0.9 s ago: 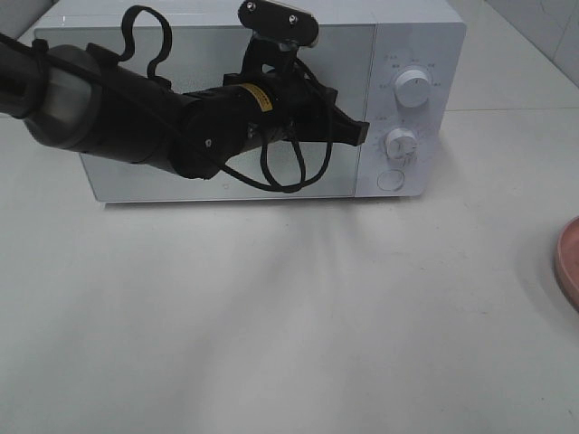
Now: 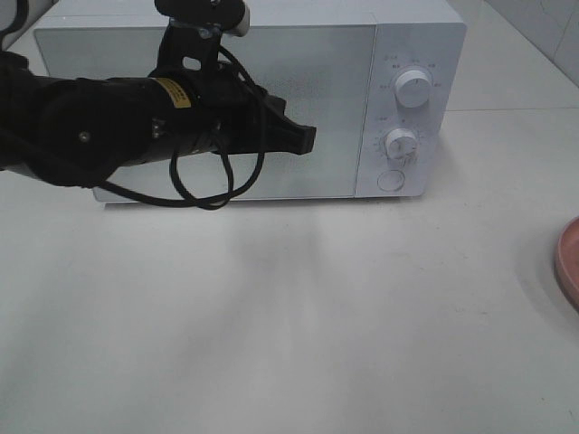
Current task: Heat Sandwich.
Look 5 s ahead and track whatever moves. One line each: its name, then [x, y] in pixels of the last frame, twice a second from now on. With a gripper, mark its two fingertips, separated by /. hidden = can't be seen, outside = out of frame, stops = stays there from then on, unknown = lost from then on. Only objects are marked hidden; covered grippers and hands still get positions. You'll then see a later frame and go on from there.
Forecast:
black robot gripper: [311, 145]/[314, 133] [265, 198]/[269, 187] [162, 225]/[168, 214] [52, 210]/[60, 198] outside outside outside outside outside outside outside

